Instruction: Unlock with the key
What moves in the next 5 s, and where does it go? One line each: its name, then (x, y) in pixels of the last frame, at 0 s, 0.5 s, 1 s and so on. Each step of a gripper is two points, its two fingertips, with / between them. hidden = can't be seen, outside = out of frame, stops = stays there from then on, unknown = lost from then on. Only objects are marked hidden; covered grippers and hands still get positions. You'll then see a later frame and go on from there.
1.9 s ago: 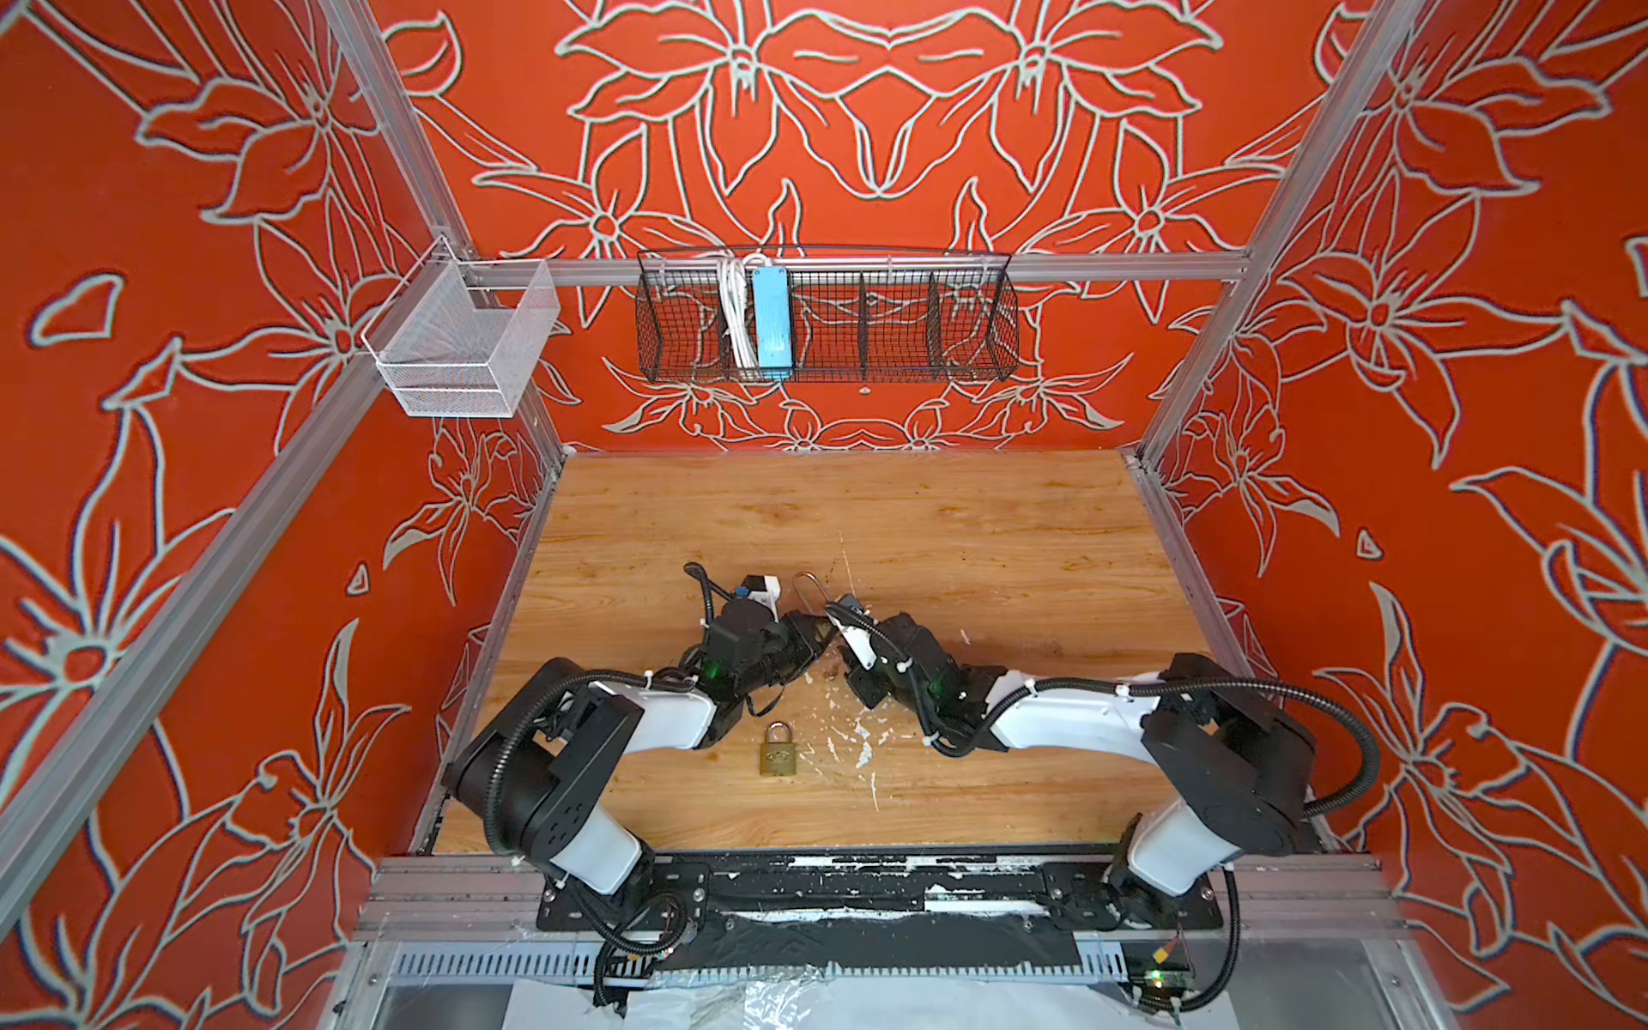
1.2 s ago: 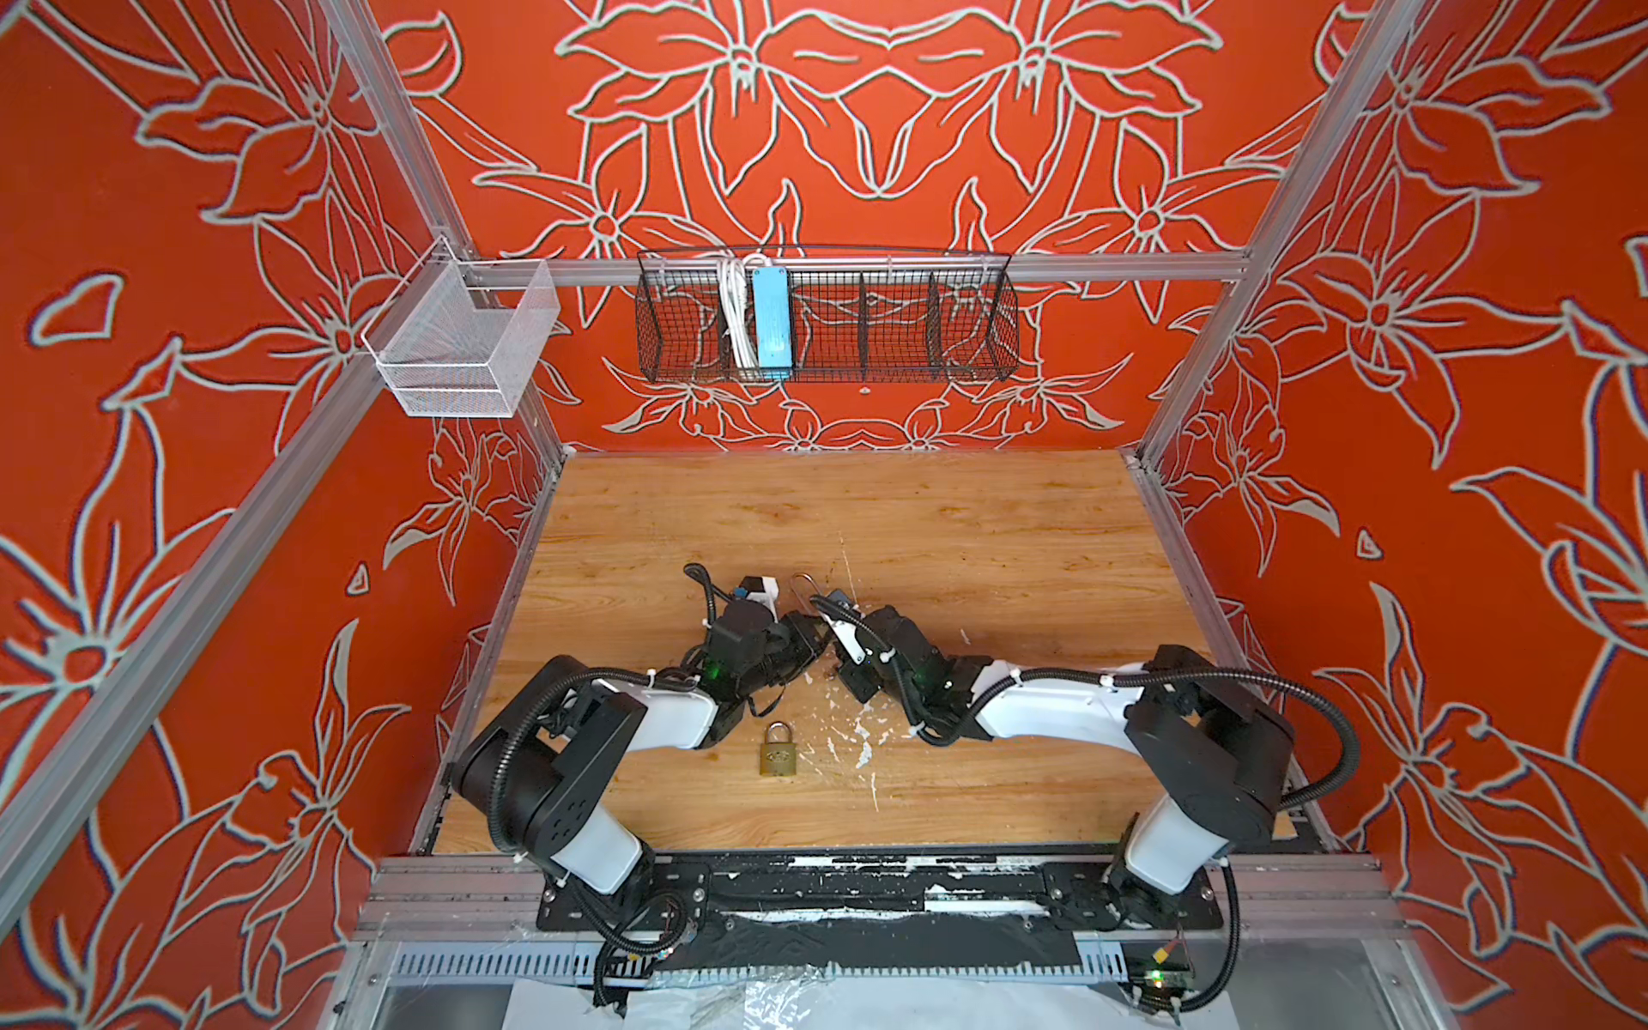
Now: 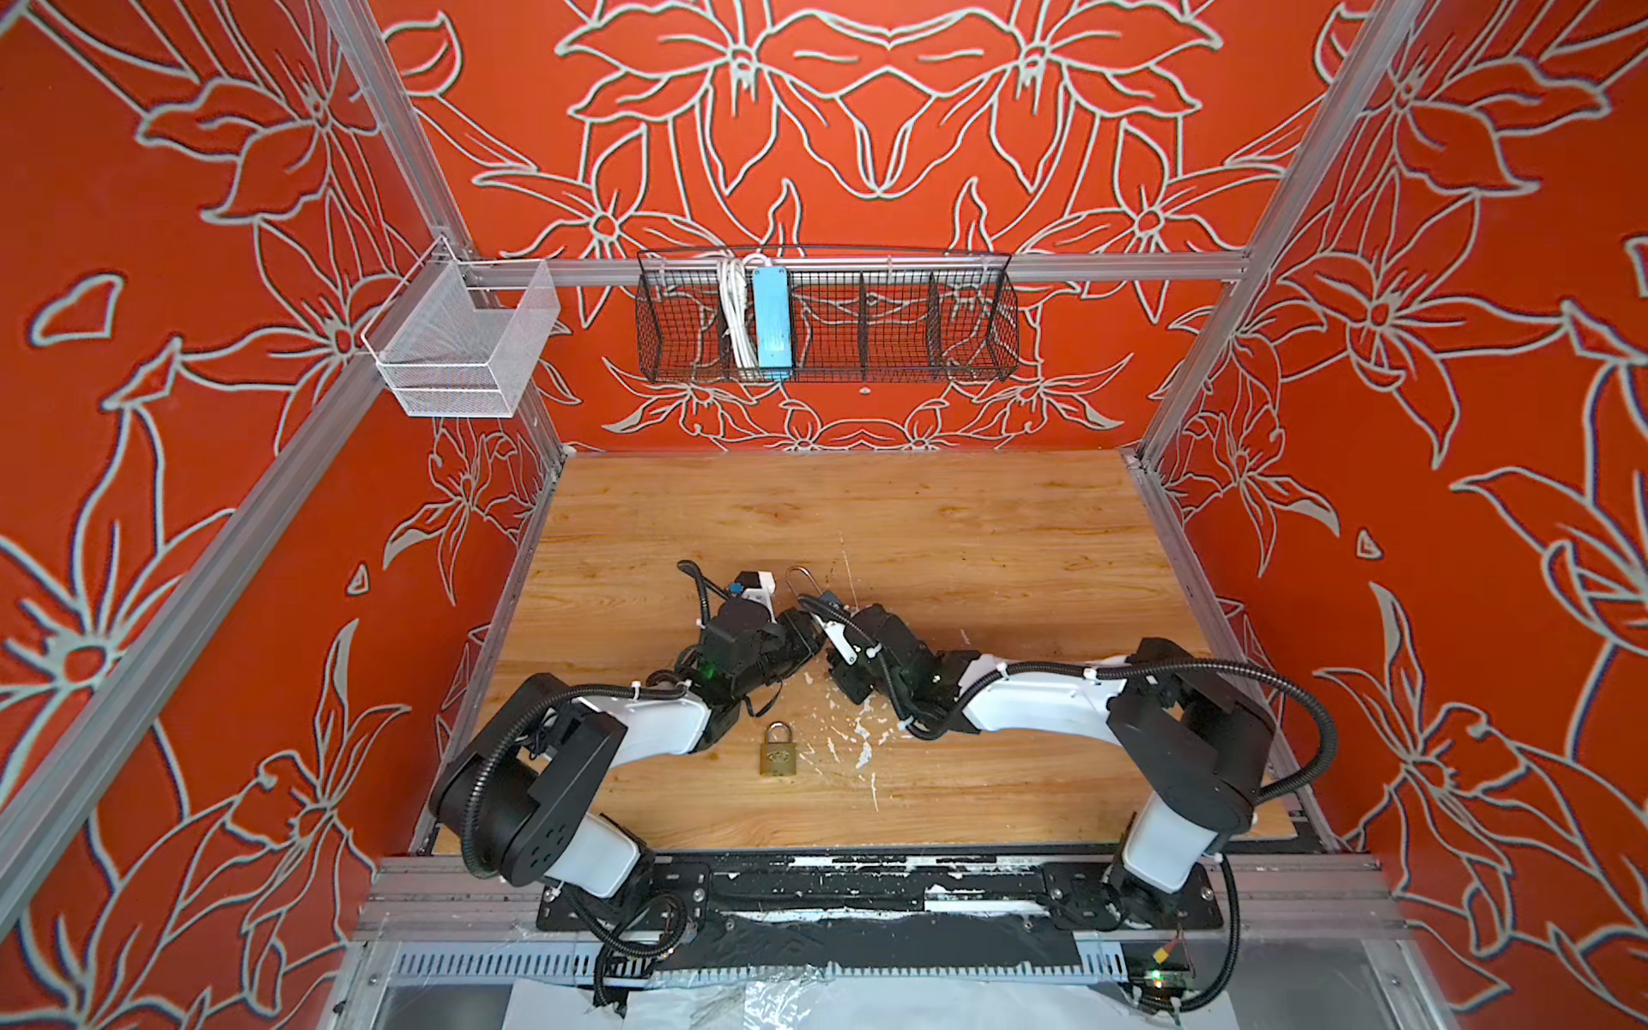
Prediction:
brass padlock with long shackle: (806, 613) (810, 610) (811, 610) (819, 610) (837, 610) (868, 636) (870, 639) (878, 646) (871, 641) (857, 618) (872, 560)
robot's left gripper: (829, 623)/(834, 619) (829, 625)/(834, 621) (831, 625)/(836, 621) (832, 626)/(836, 622) (829, 617)/(835, 616) (867, 653)/(871, 659) (872, 656)/(875, 662) (878, 665)/(880, 671) (867, 649)/(872, 654) (832, 633)/(839, 637) (864, 583)/(871, 585)
robot's right gripper: (828, 651)/(845, 635) (834, 649)/(851, 633) (837, 646)/(848, 636) (840, 642)/(842, 640) (867, 634)/(895, 615) (923, 587)/(945, 580) (883, 606)/(889, 590) (868, 616)/(875, 599) (888, 603)/(917, 592) (903, 608)/(938, 595) (936, 605)/(990, 587)

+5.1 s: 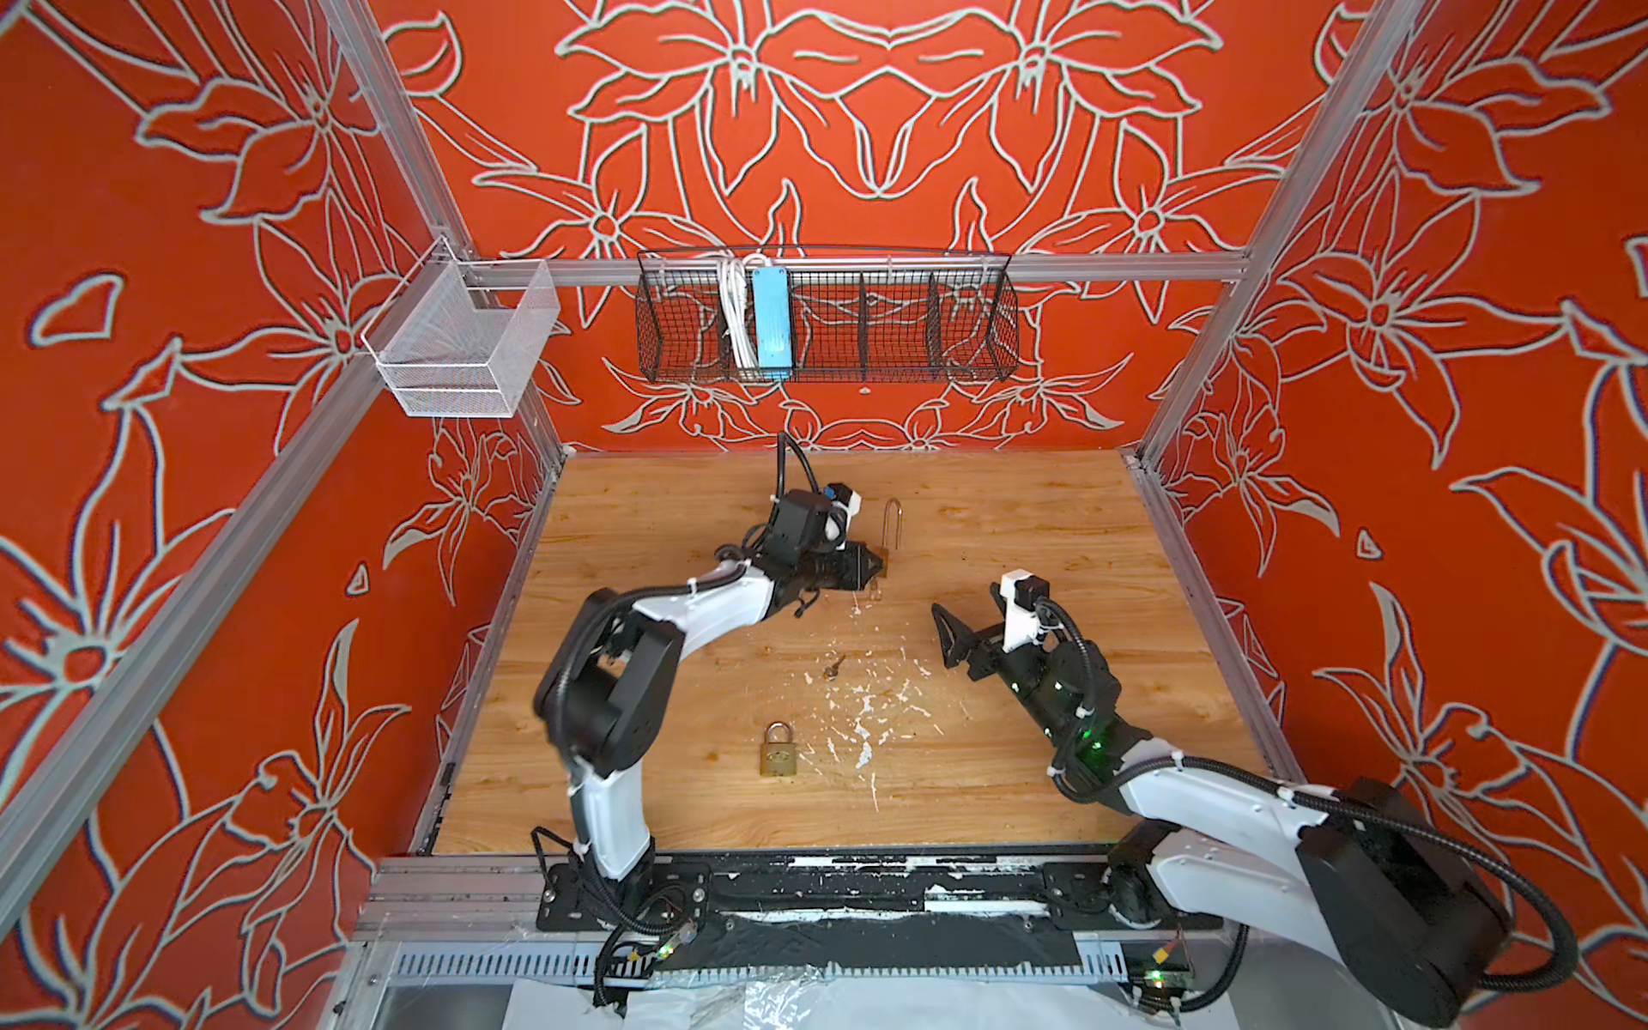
robot's left gripper: (874, 562)/(880, 562) (890, 552)/(896, 550) (869, 541)/(881, 535) (835, 546)/(856, 541) (783, 594)/(817, 600) (738, 621)/(789, 633) (713, 618)/(773, 626) (706, 618)/(768, 624) (706, 620)/(768, 626) (705, 621)/(767, 626) (742, 631)/(799, 644)
robot's right gripper: (936, 605)/(991, 586) (937, 605)/(993, 587) (930, 613)/(985, 593) (928, 611)/(982, 591) (880, 612)/(922, 588) (834, 648)/(865, 623) (820, 679)/(843, 655) (828, 680)/(843, 664) (831, 673)/(839, 664) (837, 664)/(838, 663) (856, 647)/(857, 646)

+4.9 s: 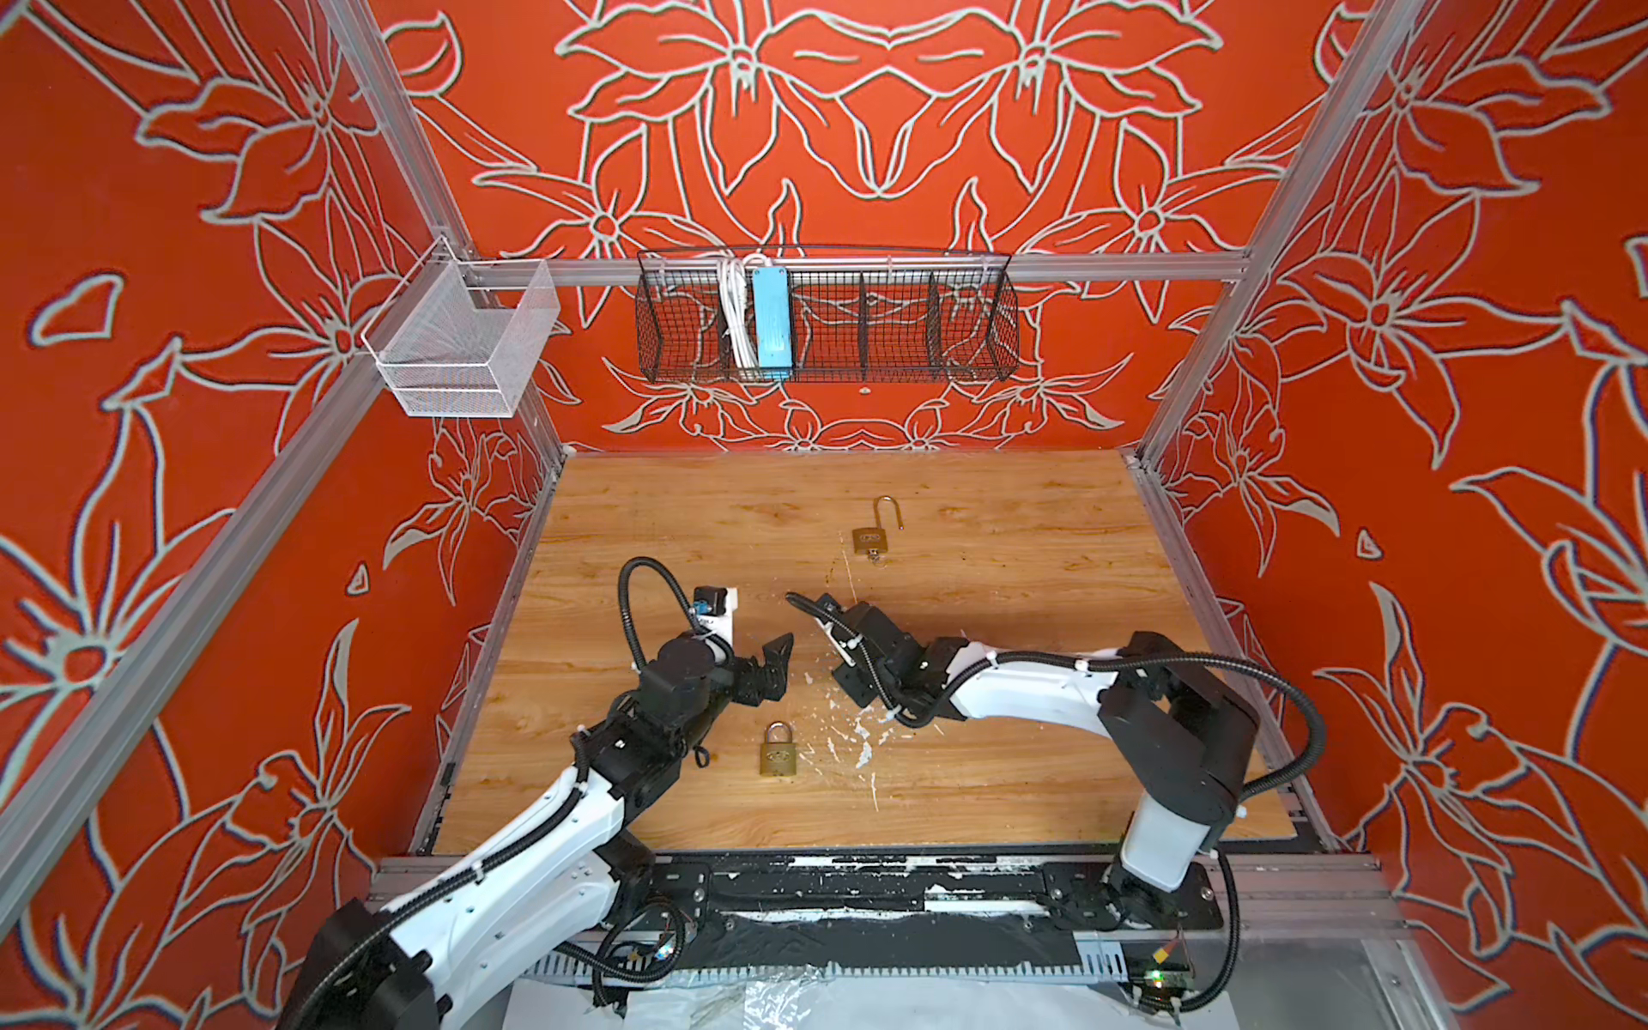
robot's left gripper: (731, 627)/(790, 637) (779, 636)/(827, 660) (815, 646)/(839, 672) (829, 656)/(854, 688) (824, 646)/(846, 670) (824, 647)/(843, 668) (834, 658)/(839, 664) (843, 664)/(843, 665) (844, 660)/(845, 661) (839, 658)/(840, 659) (870, 716)/(870, 717)
robot's right gripper: (851, 651)/(852, 651) (861, 643)/(862, 642) (863, 640)/(864, 639) (855, 644)/(856, 643) (845, 654)/(845, 653) (840, 657)/(840, 656) (838, 657)/(839, 656) (848, 654)/(849, 653) (855, 651)/(856, 650) (890, 629)/(892, 627) (925, 610)/(932, 607)

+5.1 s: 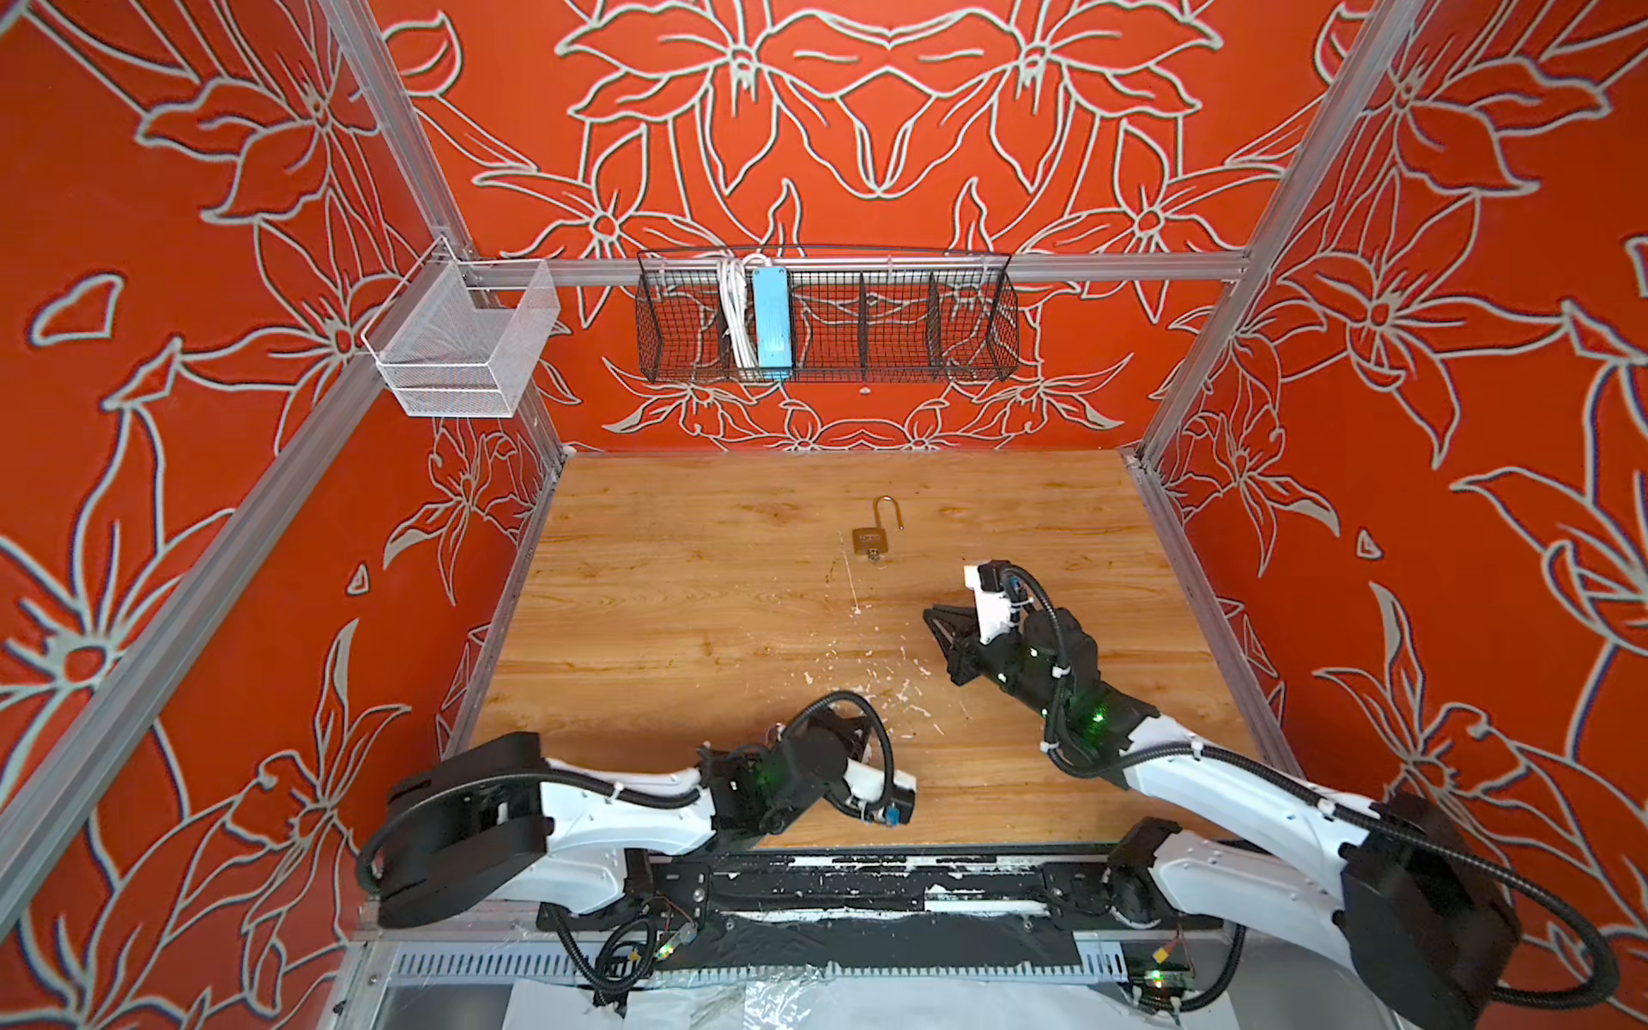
small key: hidden (876, 675) (866, 678) (859, 688) (854, 675) (852, 670) (850, 671) (848, 674) (845, 679) (869, 656) (914, 628)
robot's left gripper: (869, 720)/(869, 721) (879, 676)/(878, 676) (863, 679)/(863, 680) (860, 699)/(860, 699) (853, 682)/(853, 682) (849, 674)/(849, 675) (850, 675)/(850, 675) (846, 668)/(845, 669) (843, 668)/(843, 669) (816, 651)/(834, 689) (821, 595)/(865, 661)
robot's right gripper: (926, 612)/(934, 609) (898, 624)/(910, 614) (885, 636)/(896, 617) (881, 658)/(885, 637) (869, 672)/(872, 651) (861, 686)/(862, 665) (850, 691)/(851, 676) (849, 690)/(850, 678) (850, 691)/(850, 686) (872, 660)/(873, 659) (923, 632)/(923, 631)

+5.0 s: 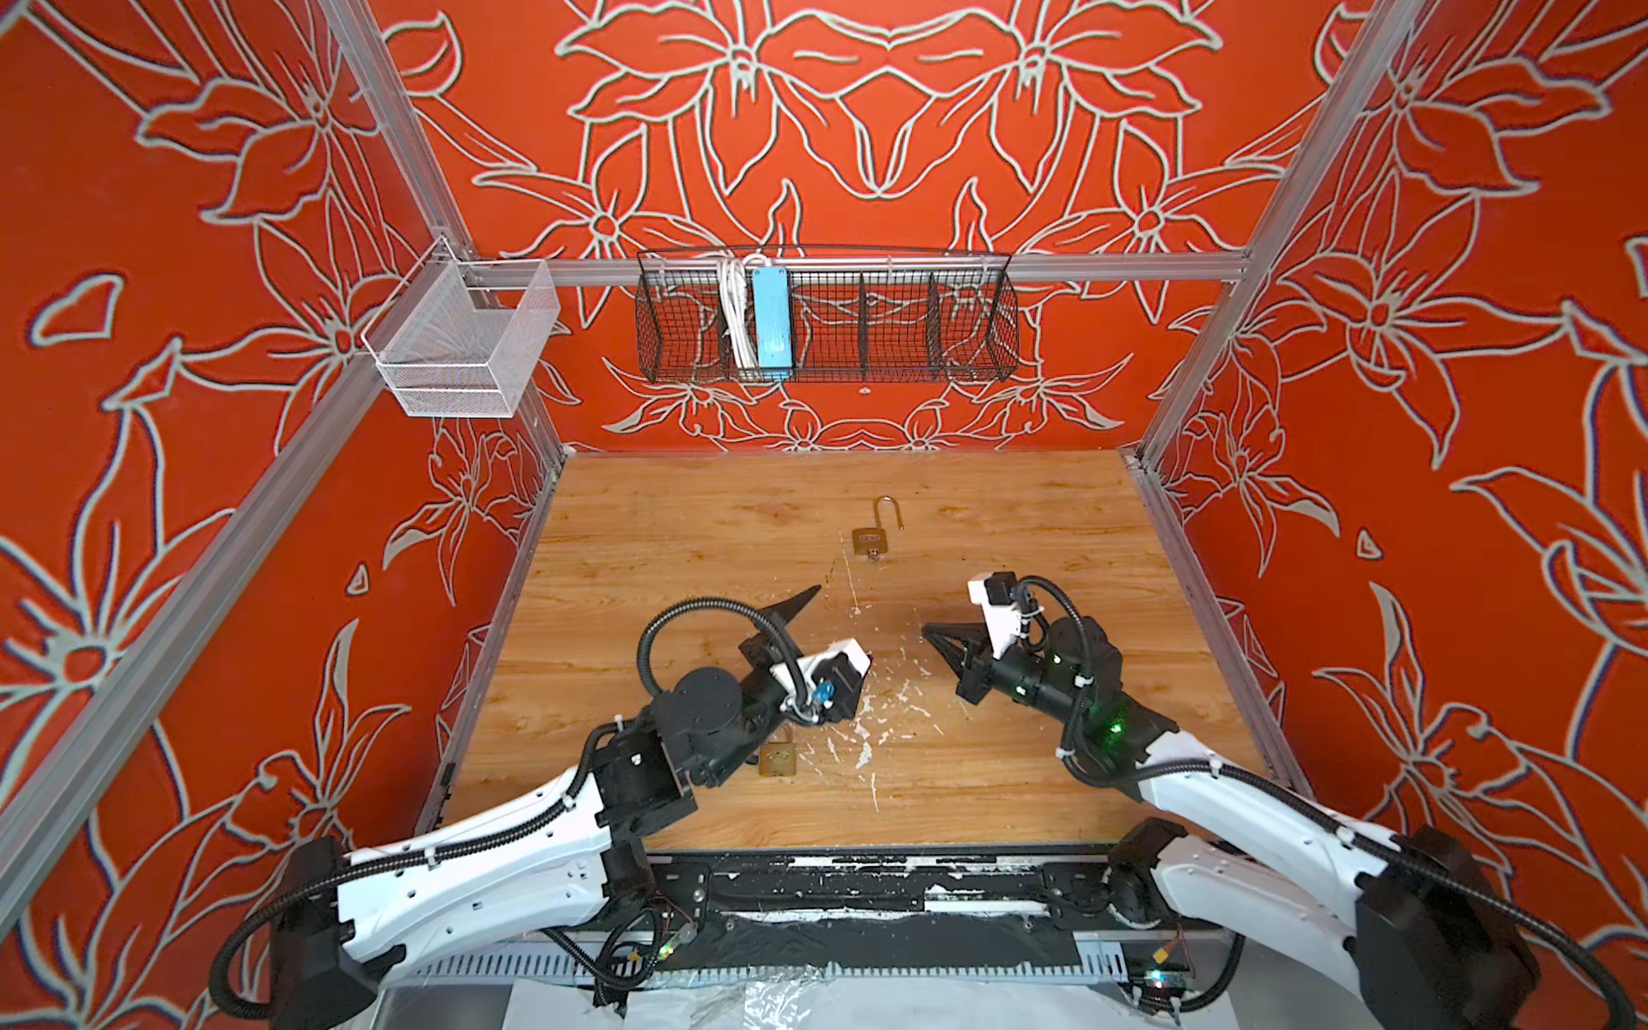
brass padlock with short shackle: (778, 752) (778, 752) (778, 752) hidden hidden hidden hidden (835, 619) (831, 624) stops
small key: (917, 626) (926, 618) (936, 611) (940, 608) (940, 608) (940, 608) (937, 611) (928, 620) (901, 634) (869, 650) (852, 656)
robot's left gripper: (823, 590)/(869, 656) (846, 618)/(892, 671) (792, 639)/(855, 648) (730, 747)/(788, 747) (755, 759)/(803, 759) (767, 759)/(798, 759) (824, 666)/(854, 670) (819, 630)/(846, 629) (806, 635)/(830, 627) (804, 635)/(823, 622) (818, 634)/(836, 621)
robot's right gripper: (925, 630)/(926, 629) (940, 617)/(941, 616) (953, 610)/(954, 609) (950, 613)/(951, 613) (950, 614)/(952, 613) (952, 613)/(953, 612) (949, 616)/(950, 616) (937, 627)/(938, 626) (904, 641)/(905, 640) (875, 650)/(876, 649) (850, 666)/(850, 665)

